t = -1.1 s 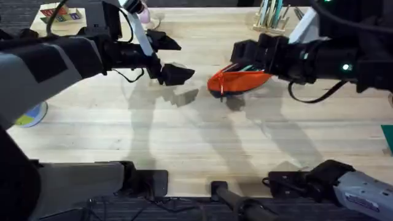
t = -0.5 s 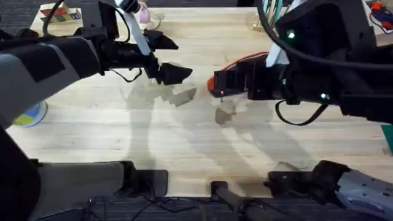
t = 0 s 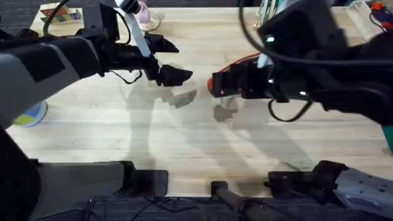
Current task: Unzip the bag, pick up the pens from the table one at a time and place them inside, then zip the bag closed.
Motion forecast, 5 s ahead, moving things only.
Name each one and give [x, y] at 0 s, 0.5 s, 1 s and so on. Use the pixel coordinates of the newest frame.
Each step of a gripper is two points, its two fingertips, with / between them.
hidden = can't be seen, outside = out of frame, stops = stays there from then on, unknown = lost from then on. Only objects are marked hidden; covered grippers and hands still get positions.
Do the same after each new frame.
robot's left gripper: [179, 51]/[191, 70] [179, 52]/[191, 70] [179, 53]/[191, 71] [179, 53]/[191, 71] [179, 53]/[192, 71] [179, 53]/[192, 71] [192, 55]/[202, 76] [210, 66]/[216, 88] [218, 65]/[223, 89] [224, 71]/[225, 79] [224, 75]/[224, 75]
robot's right gripper: [222, 82]/[254, 83] [206, 80]/[235, 81] [204, 79]/[231, 80] [216, 78]/[222, 78] [218, 78]/[219, 78] [220, 68]/[221, 68] [222, 65]/[222, 65] stops

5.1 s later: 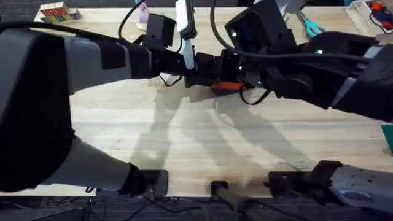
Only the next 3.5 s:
robot's left gripper: [224, 75]/[224, 75] [223, 75]/[223, 75] [224, 75]/[224, 75] [226, 76]/[226, 76] [226, 76]/[226, 76] [224, 76]/[224, 76] [224, 75]/[224, 77] [222, 64]/[227, 88]
robot's right gripper: [223, 65]/[223, 65] [250, 61]/[250, 61] [284, 56]/[284, 56] [282, 75]/[282, 75] [281, 76]/[281, 76] [287, 49]/[308, 67] [284, 41]/[314, 55] [284, 41]/[314, 55]

